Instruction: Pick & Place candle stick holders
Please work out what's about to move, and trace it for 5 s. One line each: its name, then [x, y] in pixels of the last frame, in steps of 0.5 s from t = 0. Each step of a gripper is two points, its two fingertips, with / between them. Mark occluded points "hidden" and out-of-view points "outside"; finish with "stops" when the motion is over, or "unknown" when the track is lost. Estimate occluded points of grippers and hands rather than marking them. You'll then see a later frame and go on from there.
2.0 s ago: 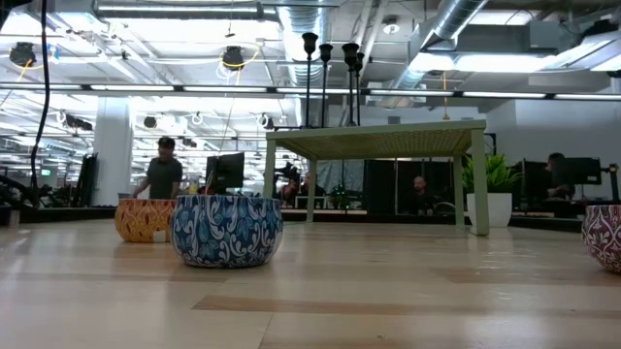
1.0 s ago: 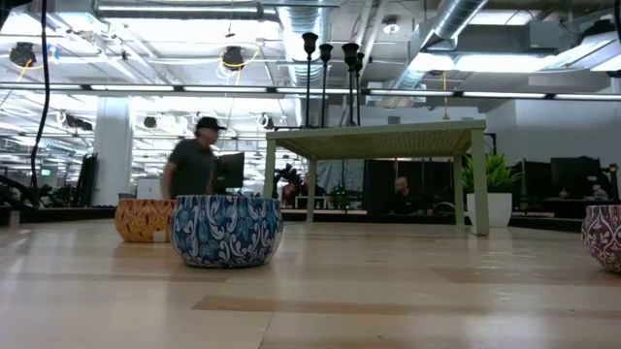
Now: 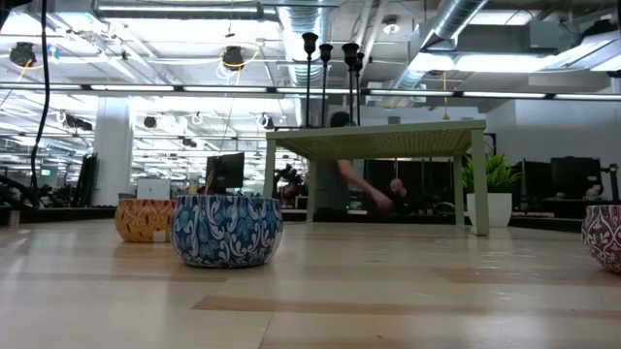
pale grey candle holder: hidden hidden hidden [469, 77] [444, 109] [437, 123] hidden hidden hidden hidden hidden
black robot gripper: outside outside outside [457, 79]/[461, 98] [428, 112]/[442, 121] [419, 128]/[437, 134] [422, 104]/[438, 112] [446, 83]/[454, 91] [442, 118]/[449, 120] [426, 128]/[433, 131] [425, 129]/[432, 132]

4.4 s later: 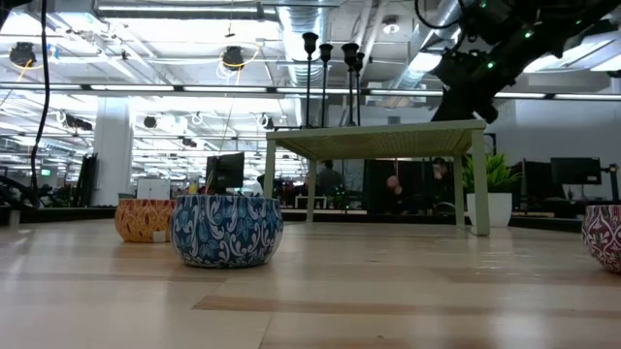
black robot gripper: [426, 128]/[433, 131] [425, 129]/[432, 132] [424, 130]/[431, 133] [423, 131]/[431, 134] [466, 93]/[475, 94] [481, 62]/[489, 67] [380, 59]/[379, 94] [257, 56]/[272, 111] [194, 106]/[222, 144] [192, 151]/[217, 174] [191, 174]/[216, 194]

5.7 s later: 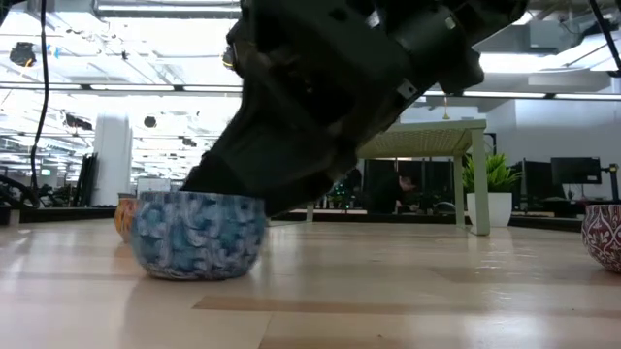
blue floral candle holder: [199, 236] [184, 240] [184, 240] [184, 240] [186, 240] [229, 173] [282, 90] [331, 30] [367, 59] [403, 87] [402, 112]
black robot gripper: [177, 201]/[209, 223] [175, 99]/[202, 150] [161, 41]/[171, 111] [155, 29]/[164, 104] [137, 220]/[168, 222] [179, 195]/[207, 192] [237, 104]/[254, 118] [292, 36]/[301, 62] [338, 63]/[349, 82] [384, 90]/[397, 103] [380, 115]/[397, 124]

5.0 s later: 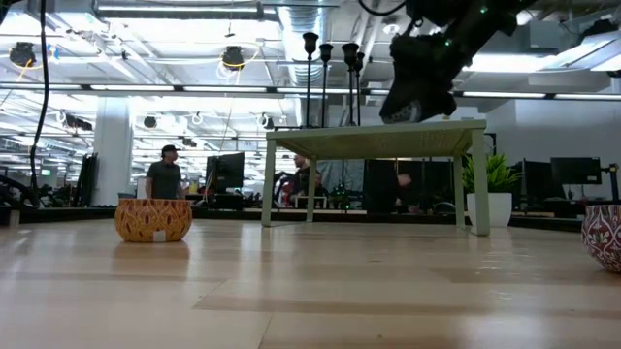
red and white patterned candle holder: [609, 238] [609, 238] [609, 238] [609, 238] [609, 238] [609, 238] [609, 238] [608, 238] [606, 238] [574, 124] [496, 92]
black robot gripper: [380, 115]/[397, 124] [381, 119]/[398, 128] [383, 122]/[401, 130] [381, 96]/[399, 108] [487, 50]/[491, 83] [597, 116]/[548, 140] [619, 199]/[562, 207] [619, 264]/[571, 255] [619, 264]/[572, 255] [569, 122]/[533, 156] [467, 90]/[480, 112]

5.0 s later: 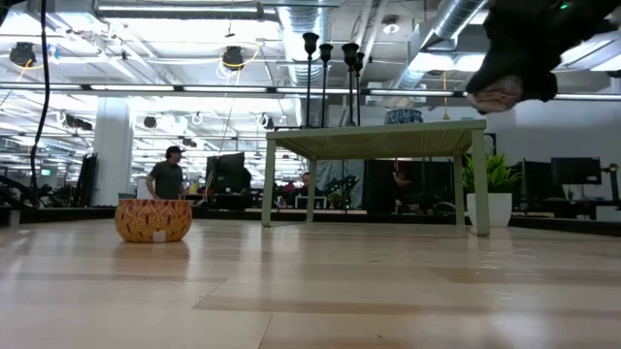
black robot gripper: [467, 90]/[480, 112] [451, 104]/[465, 121] [436, 117]/[451, 129] [422, 128]/[439, 136] [423, 84]/[439, 93] [396, 0]/[401, 33] [282, 0]/[299, 32] [167, 24]/[200, 58] [104, 90]/[152, 117] [104, 142]/[152, 160] [102, 165]/[149, 181]

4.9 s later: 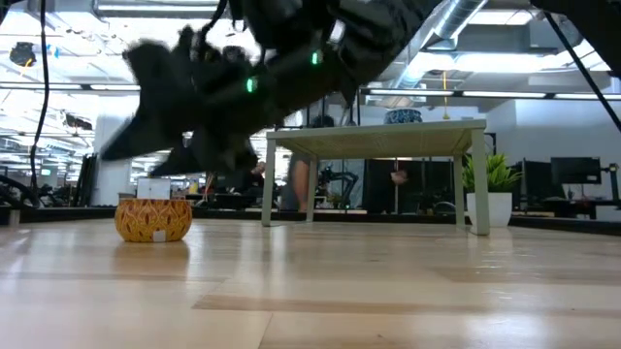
orange patterned candle holder: [153, 220] [156, 221] [162, 208] [224, 128] [349, 75] [436, 66] [465, 84] [459, 104] [454, 111] [452, 114] [451, 115]
black robot gripper: [102, 156]/[148, 174] [100, 201]/[153, 208] [104, 214]/[158, 216] [174, 127]/[216, 141] [314, 69]/[340, 88] [406, 61]/[420, 83] [437, 85]/[450, 101] [432, 108]/[448, 118] [431, 103]/[448, 114] [444, 42]/[454, 65] [452, 5]/[458, 36]

